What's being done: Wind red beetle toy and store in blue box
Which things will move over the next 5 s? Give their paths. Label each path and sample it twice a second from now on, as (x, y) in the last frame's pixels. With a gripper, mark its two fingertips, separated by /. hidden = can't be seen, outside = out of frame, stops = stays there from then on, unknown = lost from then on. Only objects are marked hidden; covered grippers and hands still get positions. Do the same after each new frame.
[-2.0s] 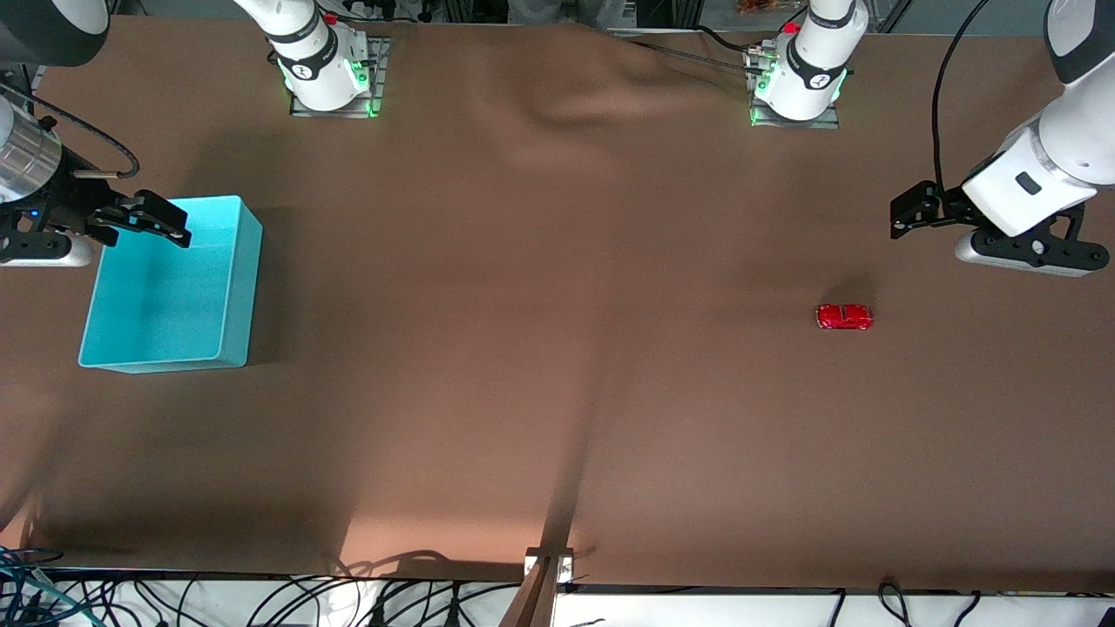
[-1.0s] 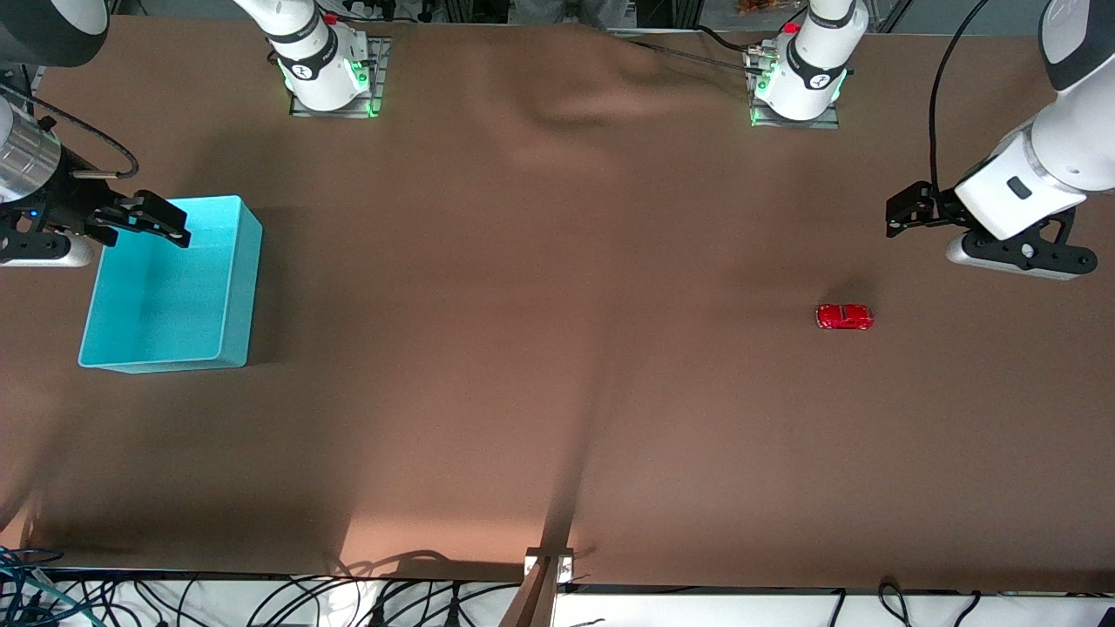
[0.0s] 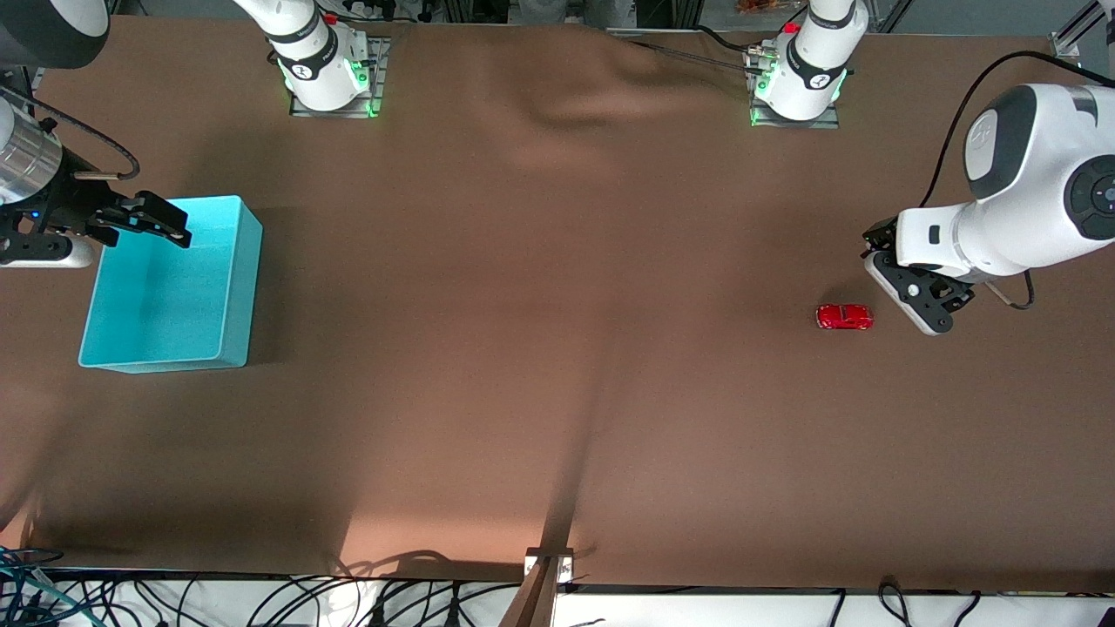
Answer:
red beetle toy car: (845, 317) (845, 317) (845, 317) (845, 317) (845, 317) (850, 319) (886, 320) (921, 323) (929, 324) (864, 314) (675, 276)
robot's left gripper: (869, 260)/(904, 304) (858, 283)/(873, 330) (852, 304)/(858, 348) (847, 294)/(851, 337) (846, 307)/(846, 328) (855, 307)/(856, 328) (897, 310)/(898, 331) (930, 314)/(931, 335) (930, 314)/(930, 336) (927, 319)/(930, 361) (935, 321)/(940, 363)

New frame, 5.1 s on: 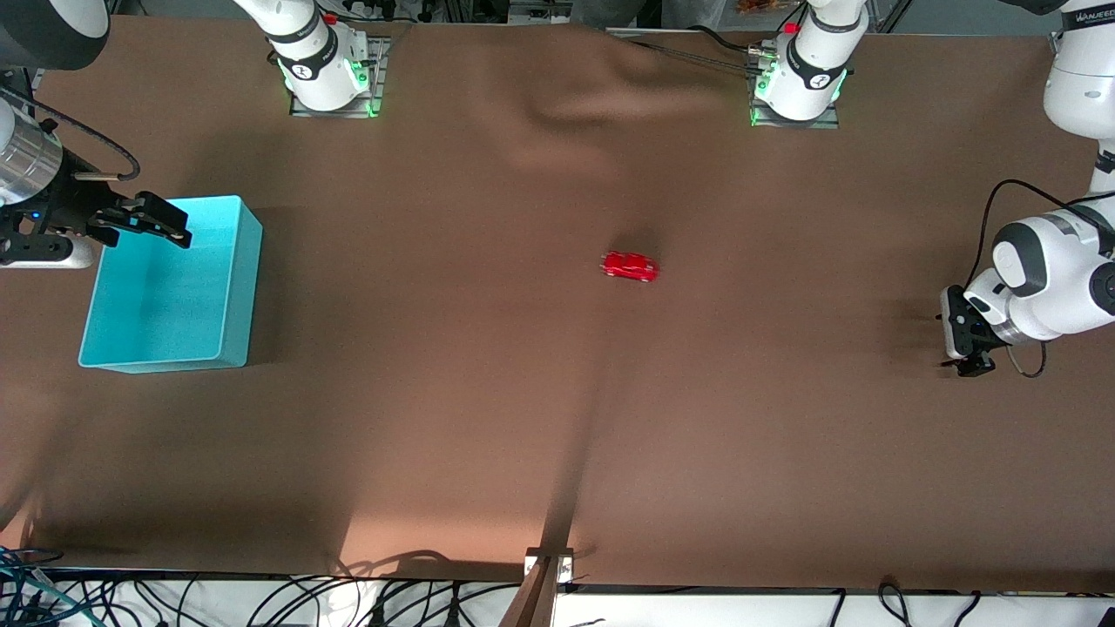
red beetle toy car: (629, 266) (401, 221) (257, 197) (176, 182) (150, 179) (150, 179) (150, 179) (150, 179) hidden (150, 179) (150, 179)
robot's left gripper: (938, 321)/(945, 363) (946, 321)/(954, 364) (948, 322)/(957, 366) (956, 321)/(966, 366) (986, 313)/(1008, 360) (979, 307)/(1016, 351) (943, 292)/(992, 329) (853, 234)/(920, 256) (793, 218)/(858, 239) (732, 199)/(794, 216) (712, 189)/(773, 207)
robot's right gripper: (120, 241)/(185, 241) (120, 241)/(185, 241) (120, 241)/(185, 241) (120, 241)/(185, 241) (107, 240)/(172, 242) (106, 238)/(171, 241) (99, 228)/(165, 230) (133, 217)/(199, 215) (142, 206)/(206, 204) (144, 173)/(204, 169) (153, 149)/(206, 138)

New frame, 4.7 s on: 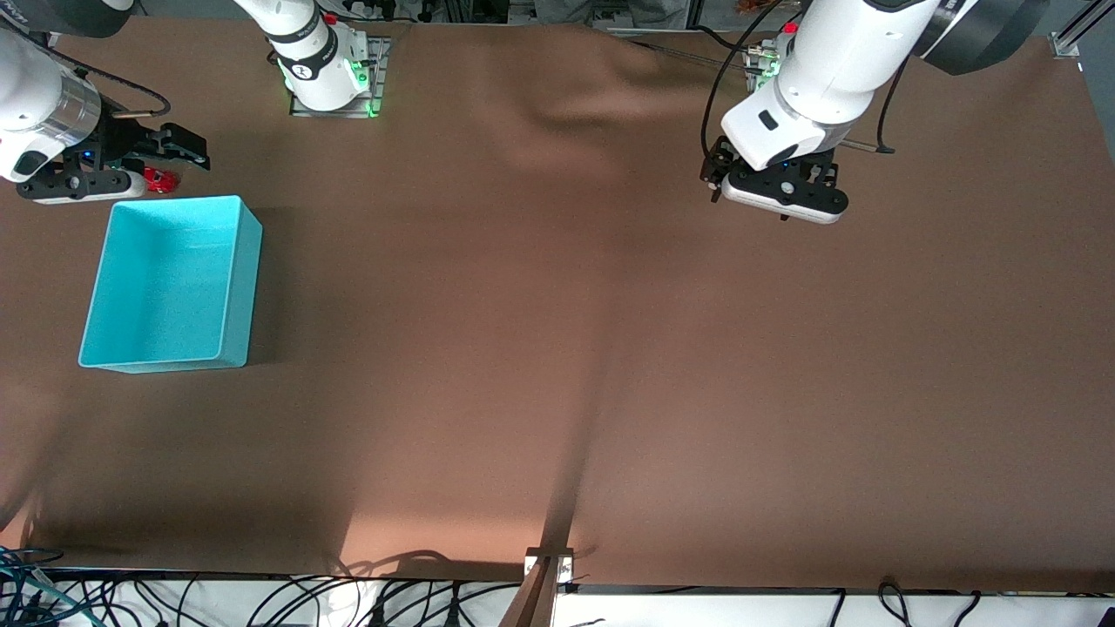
robot's left gripper: (717, 190)/(778, 208) (708, 187)/(769, 205) (708, 187)/(769, 205) (708, 187)/(769, 205) (708, 187)/(769, 205) (708, 187)/(769, 205) (706, 185)/(766, 204) (706, 186)/(766, 204) (720, 193)/(781, 210) (734, 201)/(795, 215) (725, 211)/(785, 226)
robot's right gripper: (149, 167)/(206, 160) (150, 140)/(202, 129) (144, 134)/(193, 121) (141, 133)/(190, 120) (143, 133)/(191, 119) (143, 134)/(191, 119) (147, 139)/(189, 111) (156, 159)/(184, 118) (167, 167)/(186, 125) (163, 162)/(181, 121) (157, 159)/(174, 117)

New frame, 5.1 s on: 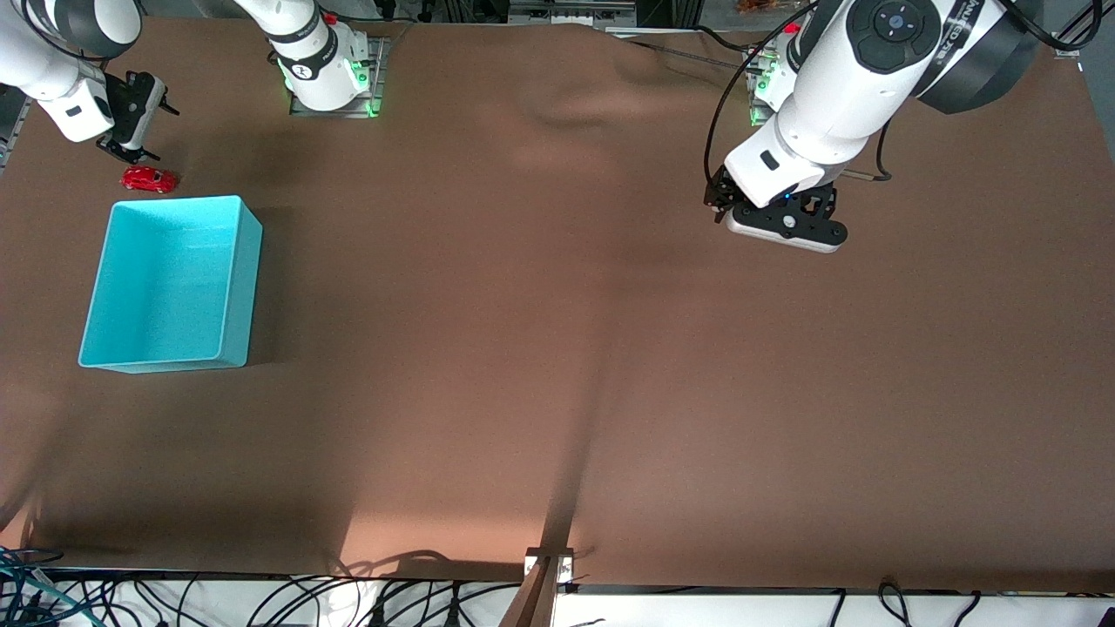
robot's right gripper: (153, 158)/(170, 116) (136, 156)/(153, 115) (118, 153)/(135, 114) (109, 153)/(125, 114) (106, 154)/(122, 116) (110, 160)/(126, 123) (117, 165)/(130, 127) (119, 167)/(132, 129) (119, 168)/(132, 130) stops

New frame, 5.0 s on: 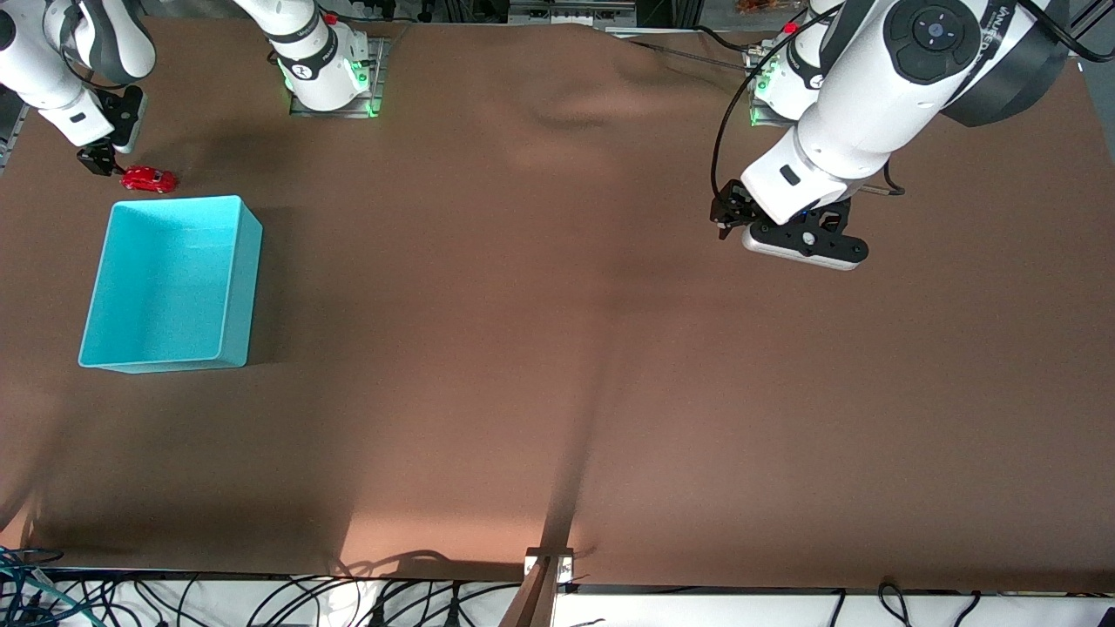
red beetle toy car: (150, 179) (150, 179) (150, 179) (150, 179) (150, 179) (150, 179) (149, 180) (143, 176) (121, 160) (83, 160) (80, 210)
robot's right gripper: (123, 175)/(135, 138) (125, 178)/(137, 141) (127, 182)/(138, 145) (132, 187)/(143, 150) (135, 191)/(146, 155) (142, 196)/(152, 161) (148, 193)/(153, 175) (141, 188)/(146, 170) (116, 166)/(121, 146) (64, 170)/(70, 147) (98, 249)/(106, 226)

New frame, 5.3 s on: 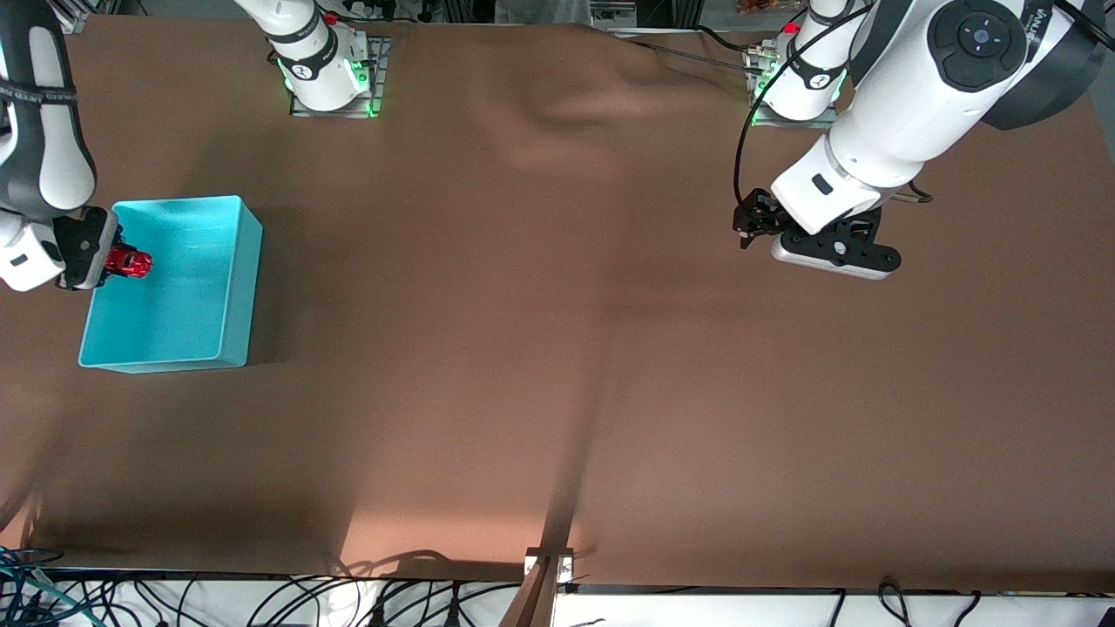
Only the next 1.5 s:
red beetle toy car: (122, 261) (164, 256) (185, 253) (185, 253)
robot's left gripper: (751, 238)/(813, 252) (771, 245)/(833, 256) (774, 245)/(836, 255) (786, 249)/(848, 259)
robot's right gripper: (139, 276)/(145, 254) (171, 263)/(176, 242) (158, 271)/(169, 230) (76, 293)/(108, 242)

